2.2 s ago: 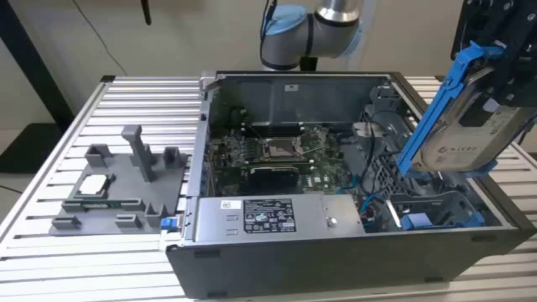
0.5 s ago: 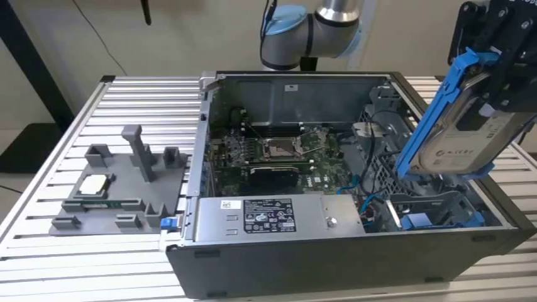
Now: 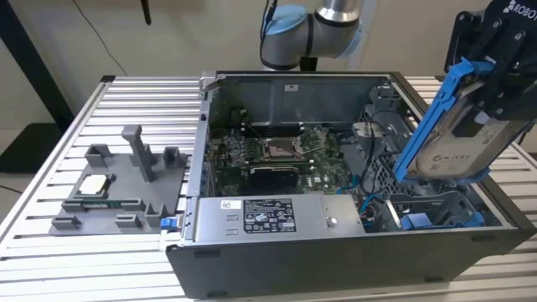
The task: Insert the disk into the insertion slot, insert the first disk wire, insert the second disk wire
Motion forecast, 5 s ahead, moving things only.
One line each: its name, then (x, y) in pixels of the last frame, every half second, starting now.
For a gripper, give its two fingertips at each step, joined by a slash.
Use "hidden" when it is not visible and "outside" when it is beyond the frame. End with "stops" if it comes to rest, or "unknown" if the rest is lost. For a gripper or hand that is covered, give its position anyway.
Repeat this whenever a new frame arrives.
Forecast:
hard disk in blue caddy: (470, 127) (468, 131) (466, 135) (464, 139) (462, 143) (459, 148) (457, 153) (455, 158) (453, 162) (450, 165) (448, 169)
gripper: (450, 119)/(462, 133) (448, 124)/(460, 137) (446, 127)/(458, 140) (445, 130)/(457, 144) (444, 135)/(455, 149) (442, 141)/(453, 155) (442, 146)/(453, 159) (442, 151)/(453, 165) (441, 156)/(451, 170) (440, 160)/(450, 174) (437, 165)/(447, 178)

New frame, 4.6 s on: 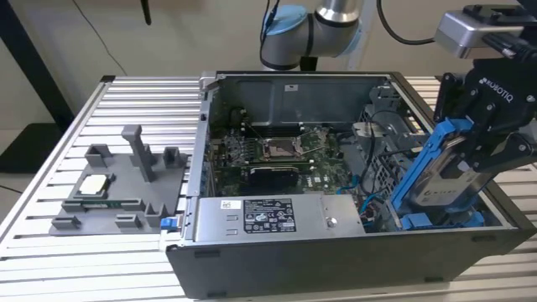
hard disk in blue caddy: (450, 166) (448, 170) (446, 173) (444, 175) (443, 176) (433, 194) (417, 225) stops
gripper: (439, 161)/(449, 174) (436, 166)/(446, 179) (433, 170)/(443, 184) (431, 171)/(441, 184) (431, 171)/(440, 185) (430, 171)/(441, 187) (431, 167)/(443, 185) (430, 163)/(443, 181) (425, 157)/(437, 175) (422, 152)/(434, 169) (420, 149)/(431, 166)

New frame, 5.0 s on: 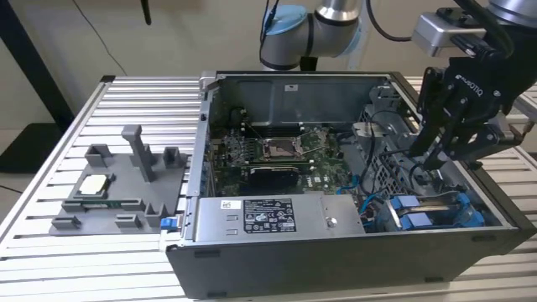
gripper: (420, 149)/(431, 166) (418, 146)/(429, 163) (415, 144)/(425, 160) (413, 141)/(423, 158) (412, 140)/(421, 157) (413, 143)/(419, 154) (415, 147)/(418, 152) (415, 147)/(418, 152) stops

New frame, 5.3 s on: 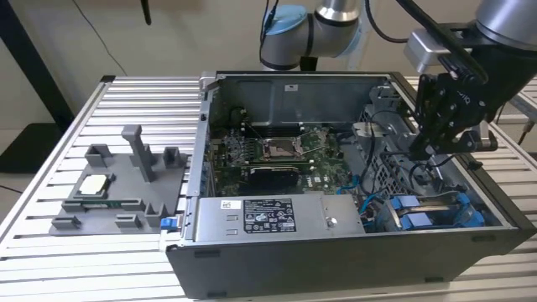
black disk wire: (399, 154) (399, 154) (400, 155) (400, 155) (401, 155) (402, 156) (404, 156) (406, 157) (407, 157) stops
gripper: (417, 152)/(420, 157) (418, 153)/(421, 158) (418, 156)/(421, 161) (419, 156)/(421, 161) (419, 156)/(422, 161) (421, 159)/(424, 164) (424, 162)/(427, 167) (428, 164)/(431, 170) (430, 166)/(433, 172) (431, 168)/(435, 174) (433, 170)/(436, 176)

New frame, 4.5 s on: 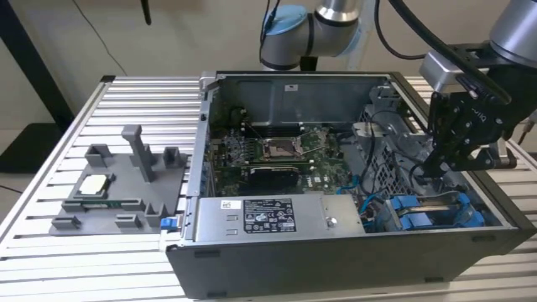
gripper: (431, 168)/(435, 174) (433, 170)/(436, 176) (437, 173)/(440, 179) (441, 178)/(445, 184) (445, 182)/(449, 188) (445, 185)/(449, 190) (445, 186)/(449, 191) (445, 188)/(449, 193) stops

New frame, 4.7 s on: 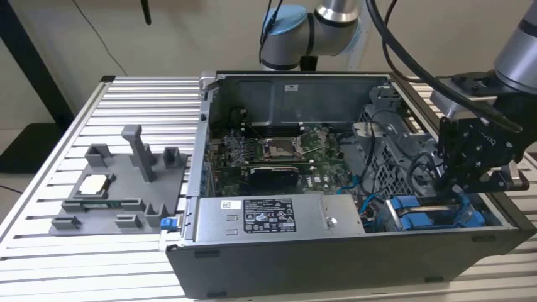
gripper: (444, 191)/(448, 196) (444, 192)/(447, 197) (444, 188)/(451, 197) (449, 180)/(456, 190) (455, 171)/(463, 181) (460, 164)/(468, 174) (460, 164)/(468, 173) (460, 163)/(469, 173) (464, 162)/(472, 172) (469, 160)/(477, 170) (473, 157)/(481, 167)

